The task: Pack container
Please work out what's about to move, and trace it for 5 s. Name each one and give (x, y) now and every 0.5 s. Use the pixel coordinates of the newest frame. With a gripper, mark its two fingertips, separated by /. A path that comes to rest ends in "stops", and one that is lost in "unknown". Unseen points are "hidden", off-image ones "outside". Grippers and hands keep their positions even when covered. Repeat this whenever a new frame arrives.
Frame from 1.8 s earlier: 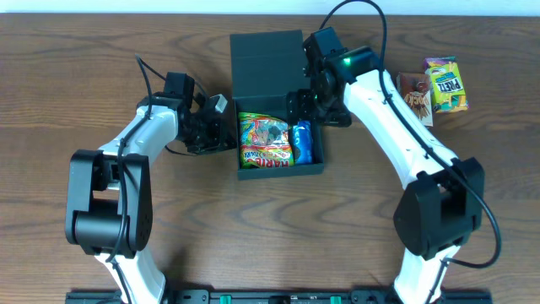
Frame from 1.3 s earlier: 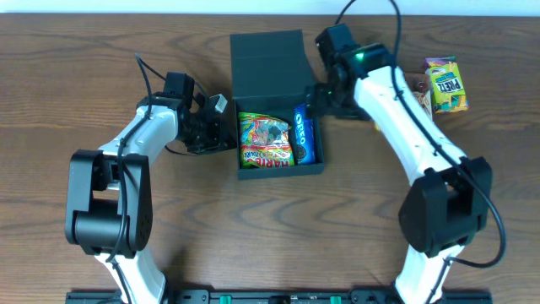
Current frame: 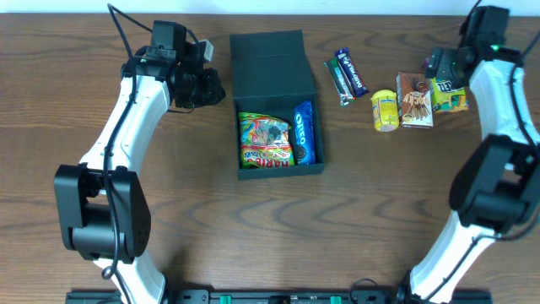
green Pretz snack box: (445, 84) (445, 84) (445, 84) (445, 84) (445, 84) (445, 84) (445, 84) (441, 74) (432, 49) (375, 43) (301, 82)
left gripper: (224, 92)/(223, 98) (224, 92)/(223, 98) (224, 93)/(223, 98) (224, 95)/(223, 101) (224, 95)/(223, 101) (224, 95)/(223, 101) (224, 95)/(223, 101) (224, 95)/(223, 101) (224, 95)/(223, 101) (210, 93)/(209, 98) (184, 88)/(182, 94)
right gripper: (429, 74)/(451, 79) (436, 70)/(460, 75) (436, 83)/(462, 84) (436, 90)/(462, 89) (433, 95)/(462, 94) (431, 100)/(462, 98) (432, 98)/(460, 97) (429, 87)/(456, 86) (420, 63)/(449, 61) (365, 59)/(394, 55) (291, 93)/(321, 87)

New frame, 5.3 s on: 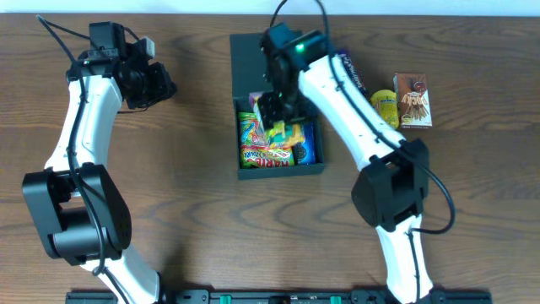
green Pretz snack box: (277, 119) (267, 131) (262, 136) (262, 137) (260, 136) (258, 136) stops
left gripper: (175, 86)/(174, 92) (177, 90)/(175, 96) (183, 97)/(182, 103) (211, 113)/(210, 119) (227, 122)/(227, 127) (229, 122)/(229, 127) (231, 122)/(231, 127) (226, 121)/(226, 126) stops
right gripper: (264, 125)/(293, 119) (250, 132)/(281, 128) (264, 131)/(285, 129) (277, 136)/(290, 137) (277, 138)/(287, 139) (277, 133)/(285, 133) (277, 127)/(283, 126) (261, 139)/(266, 141) (246, 149)/(251, 152) (245, 151)/(250, 154) (257, 117)/(264, 119)

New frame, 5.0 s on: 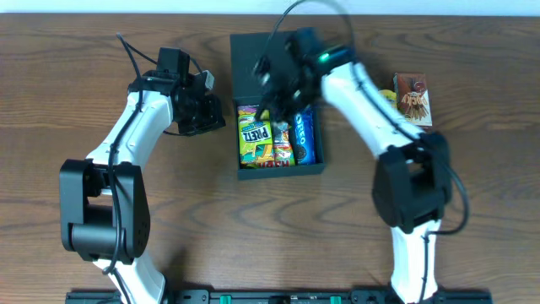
brown Pocky box: (413, 100) (413, 100) (413, 100) (413, 100) (413, 100) (413, 100) (413, 100) (413, 100) (413, 101) (425, 72) (351, 77)
left gripper: (224, 121)/(224, 126) (225, 120)/(224, 125) (225, 117)/(224, 123) (225, 116)/(224, 122) (225, 116)/(224, 122) (225, 116)/(224, 122) (225, 116)/(224, 122) (225, 116)/(224, 122) (225, 116)/(224, 122) (225, 116)/(224, 122) (197, 117)/(196, 122)
right gripper: (257, 117)/(264, 119) (329, 62)/(344, 71) (375, 65)/(398, 63) (407, 78)/(432, 79) (399, 88)/(428, 85) (395, 91)/(426, 89) (393, 94)/(425, 92) (394, 95)/(426, 93) (396, 96)/(425, 95) (409, 65)/(440, 63) (339, 66)/(368, 62)

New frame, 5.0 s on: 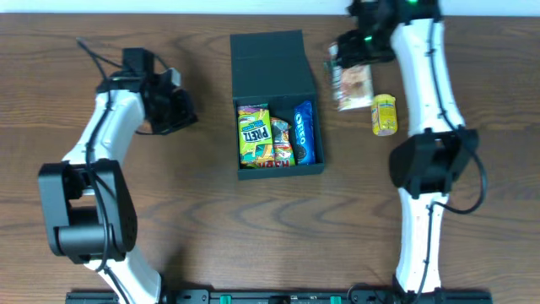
brown Pocky box: (351, 77) (294, 117) (271, 131) (269, 130) (267, 129) (267, 129) (267, 129) (261, 130) stops
left gripper: (197, 117)/(196, 122) (187, 118)/(186, 123) (183, 120)/(183, 125) (184, 121)/(183, 126) (184, 121)/(183, 126) (218, 113)/(217, 118) (235, 119)/(235, 124) stops
right gripper: (339, 66)/(368, 62) (280, 103)/(308, 97) (251, 117)/(283, 111) (244, 116)/(281, 111) (286, 95)/(308, 94) (284, 115)/(292, 114) (284, 117)/(292, 117) (275, 123)/(282, 123) (266, 123)/(273, 123) (258, 114)/(264, 115) (252, 109)/(257, 109)

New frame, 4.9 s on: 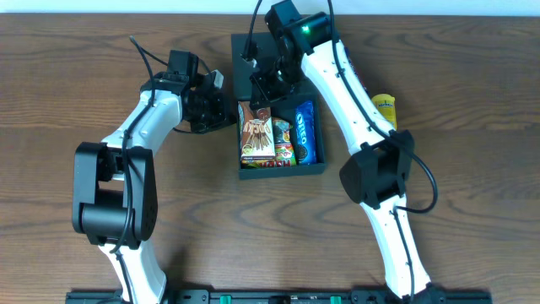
right gripper: (252, 107)/(257, 108) (251, 115)/(256, 116) (258, 108)/(264, 109) (308, 73)/(322, 72) (338, 57)/(355, 57) (345, 59)/(361, 58) (348, 64)/(363, 64) (349, 75)/(363, 71) (350, 79)/(364, 74) stops

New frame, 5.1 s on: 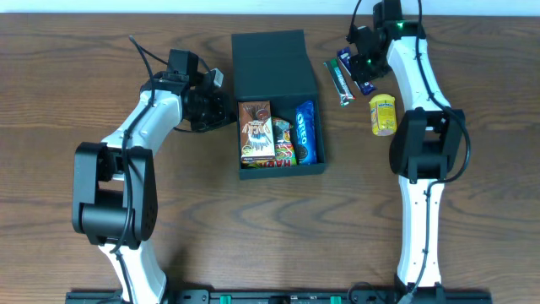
purple Dairy Milk bar: (356, 71) (357, 73) (358, 36) (294, 100) (285, 127) (284, 133) stops
right gripper: (354, 80)/(365, 75) (354, 82)/(366, 77) (356, 49)/(369, 46) (289, 101)/(302, 98) (278, 120)/(293, 118) (275, 122)/(294, 121) (280, 113)/(302, 114) (318, 78)/(339, 78) (331, 81)/(349, 76) (334, 87)/(350, 81) (336, 89)/(349, 85)

